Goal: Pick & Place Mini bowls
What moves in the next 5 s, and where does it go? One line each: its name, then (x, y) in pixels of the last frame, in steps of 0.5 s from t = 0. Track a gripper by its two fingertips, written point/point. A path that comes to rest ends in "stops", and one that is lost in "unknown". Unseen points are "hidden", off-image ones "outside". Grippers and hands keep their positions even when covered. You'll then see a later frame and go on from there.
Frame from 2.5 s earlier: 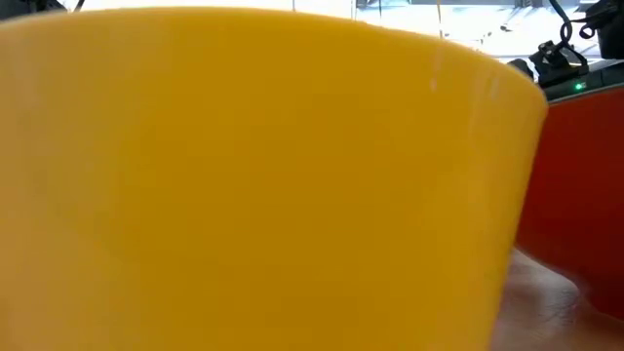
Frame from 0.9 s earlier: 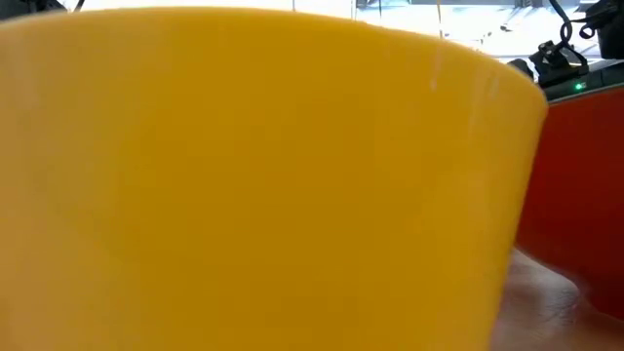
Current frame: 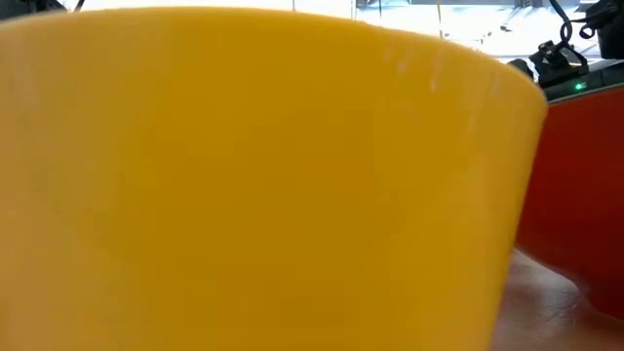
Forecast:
right gripper: (487, 102)/(483, 102) (487, 102)/(483, 102) (480, 93)/(476, 93) (477, 61)/(473, 61) (484, 52)/(474, 54) (494, 63)/(472, 69) (501, 76)/(469, 83) (502, 95)/(465, 99) (502, 114)/(461, 114) (503, 137)/(459, 134) (507, 164)/(465, 159)
left gripper: (107, 83)/(112, 83) (107, 83)/(112, 83) (107, 83)/(112, 83) (107, 83)/(112, 83) (124, 77)/(132, 77) (153, 67)/(164, 67) (176, 59)/(191, 59) (179, 59)/(194, 59) (183, 59)/(197, 59) stops

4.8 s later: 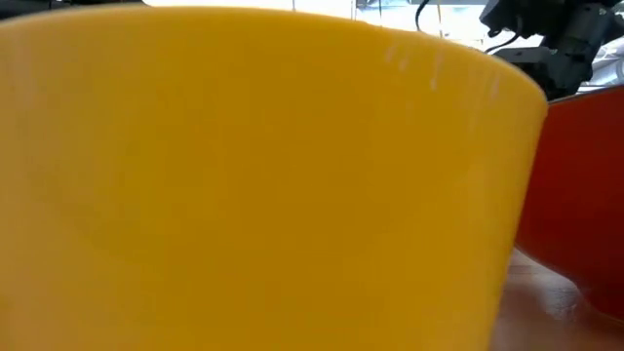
right gripper: (507, 161)/(463, 156) (507, 170)/(468, 164) (489, 166)/(481, 164) (463, 115)/(455, 115) (437, 64)/(430, 66) (418, 59)/(412, 61) (415, 112)/(408, 112) (415, 142)/(408, 142) (415, 153)/(407, 153) (415, 150)/(405, 150) (415, 122)/(402, 122)

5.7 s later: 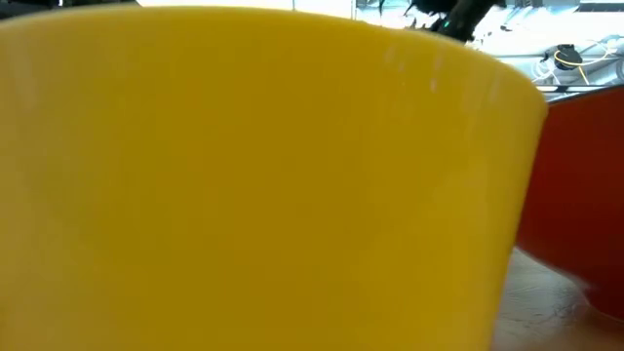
right gripper: (414, 83)/(398, 83) (413, 46)/(408, 55) (412, 9)/(417, 27) (415, 11)/(419, 29) (417, 12)/(421, 31) (423, 19)/(426, 35) (424, 19)/(427, 35) (424, 19)/(427, 35) (426, 20)/(429, 36) stops
left gripper: (185, 59)/(200, 59) (175, 78)/(200, 78) (166, 98)/(200, 98) (157, 126)/(189, 126) (148, 155)/(178, 155) (156, 161)/(166, 161) (175, 112)/(185, 112) (249, 112)/(258, 112) (277, 132)/(287, 132) (284, 140)/(294, 140) (281, 141)/(299, 141)

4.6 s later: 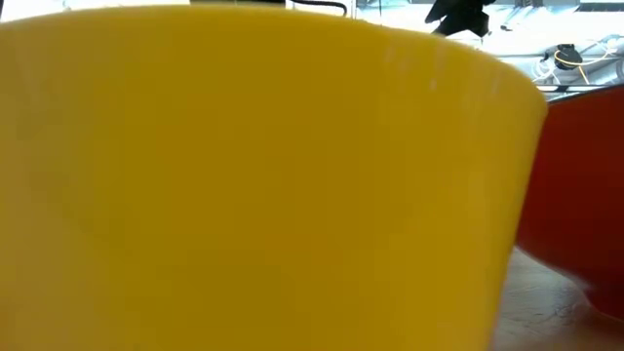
right gripper: (425, 21)/(428, 37) (427, 24)/(429, 38) (428, 27)/(430, 39) (434, 38)/(434, 49) (449, 81)/(442, 86) (448, 112)/(433, 112) (446, 111)/(428, 111) (445, 109)/(427, 109) (445, 109)/(427, 109) (445, 109)/(427, 109) (444, 99)/(429, 103)
left gripper: (285, 141)/(294, 141) (280, 141)/(300, 141) (270, 116)/(294, 116) (240, 82)/(265, 82) (167, 86)/(196, 86) (173, 122)/(202, 122) (177, 143)/(207, 143) (177, 153)/(204, 153) (191, 161)/(210, 161) (206, 149)/(215, 149) (231, 127)/(241, 127)

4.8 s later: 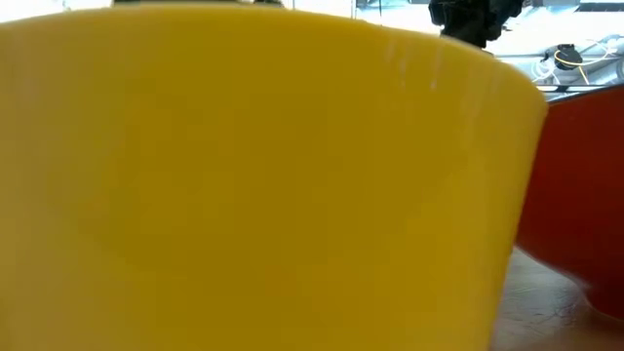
right gripper: (445, 109)/(427, 109) (444, 84)/(431, 94) (444, 59)/(435, 79) (444, 34)/(439, 63) (447, 39)/(440, 67) (449, 41)/(441, 68) (448, 49)/(440, 72) (447, 62)/(439, 79) (455, 91)/(445, 98) (470, 124)/(455, 123) (474, 127)/(458, 125)
left gripper: (215, 132)/(224, 132) (257, 120)/(267, 120) (299, 109)/(309, 109) (341, 98)/(351, 98) (362, 115)/(372, 115) (368, 122)/(385, 122) (350, 103)/(373, 103) (323, 72)/(347, 72) (247, 59)/(271, 59) (137, 74)/(161, 74) (107, 83)/(132, 83)

